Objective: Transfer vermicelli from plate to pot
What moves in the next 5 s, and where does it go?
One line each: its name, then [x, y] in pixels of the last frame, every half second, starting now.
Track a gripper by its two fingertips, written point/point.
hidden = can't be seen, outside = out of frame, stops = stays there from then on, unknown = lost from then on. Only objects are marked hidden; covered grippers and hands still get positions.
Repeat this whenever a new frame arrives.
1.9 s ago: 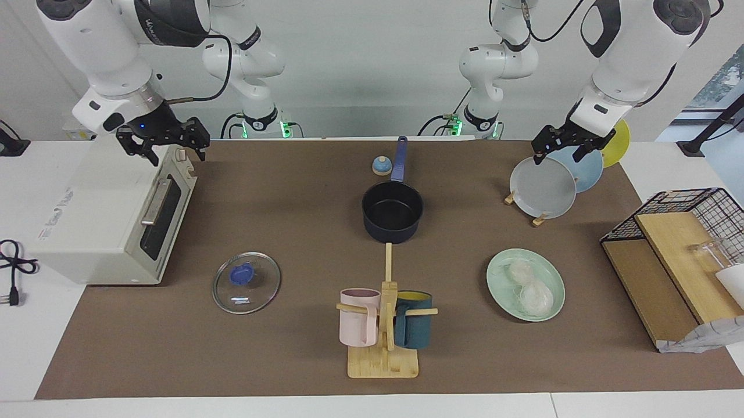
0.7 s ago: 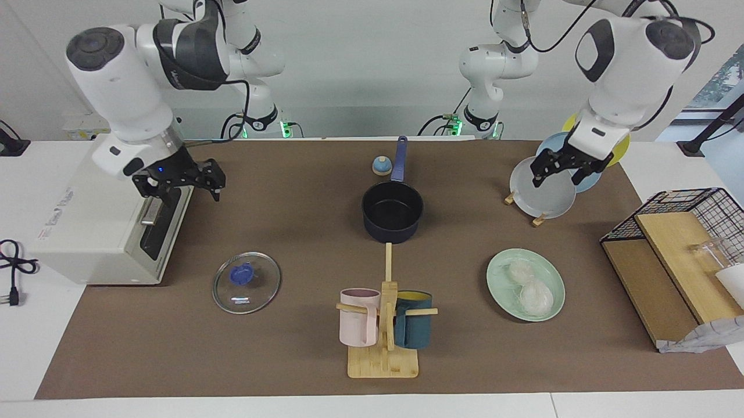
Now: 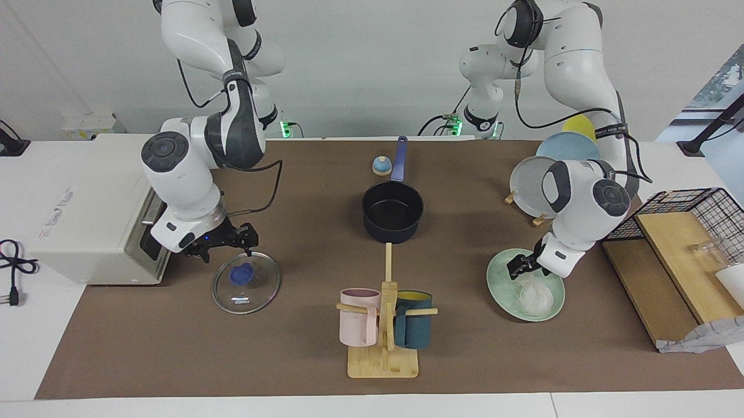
white vermicelli bundle: [531, 289] [531, 286] [530, 278] [466, 214] [414, 206] [397, 210] stops
glass lid with blue knob: [246, 282] [246, 282] [246, 282] [246, 282] [246, 280] [245, 270] [266, 236] [309, 215] [368, 207] [391, 206] [394, 208]
robot's left gripper: [515, 280]/[546, 276] [524, 280]/[532, 279] [525, 264]/[531, 263] [441, 185]/[447, 184] [387, 186]/[393, 185] [390, 203]/[396, 202] [430, 177]/[461, 173] [530, 173]/[566, 172] [532, 173]/[569, 171] [540, 162]/[577, 160] [543, 163]/[579, 161]
robot's right gripper: [210, 264]/[248, 258] [224, 280]/[259, 273] [225, 282]/[259, 272] [231, 282]/[255, 275] [231, 281]/[255, 274] [229, 263]/[255, 255] [239, 225]/[265, 217] [307, 208]/[333, 203] [366, 195]/[390, 193] [380, 200]/[403, 199] [385, 202]/[408, 201]

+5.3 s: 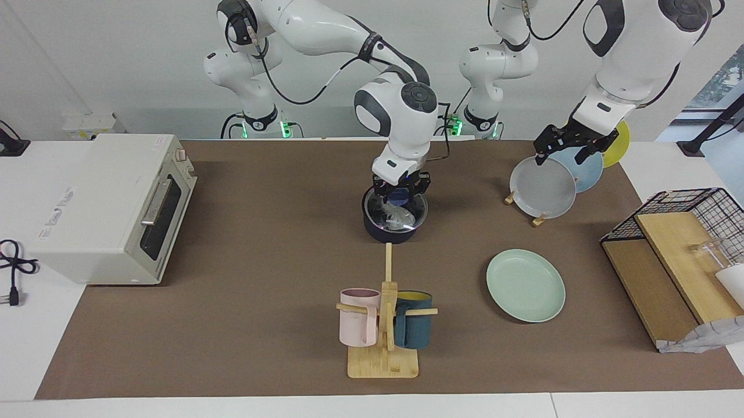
robot's right gripper: [385, 202]/[408, 201] [385, 202]/[408, 201] [385, 201]/[407, 200] [384, 201]/[406, 200] [380, 201]/[403, 200] [380, 201]/[402, 201] [380, 200]/[402, 200] [380, 199]/[403, 199] [380, 198]/[403, 199] [379, 197]/[406, 198] [361, 200]/[395, 202]

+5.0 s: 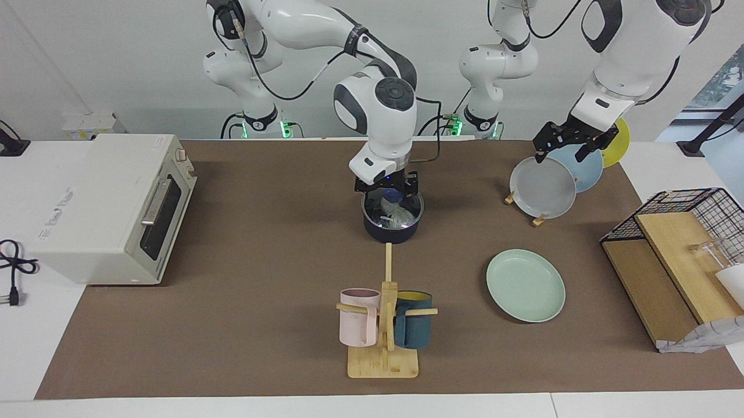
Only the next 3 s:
robot's right gripper: [365, 199]/[399, 201] [285, 195]/[325, 195] [196, 163]/[240, 161] [169, 161]/[212, 158] [168, 159]/[211, 156] [169, 160]/[212, 158] [163, 158]/[206, 155]

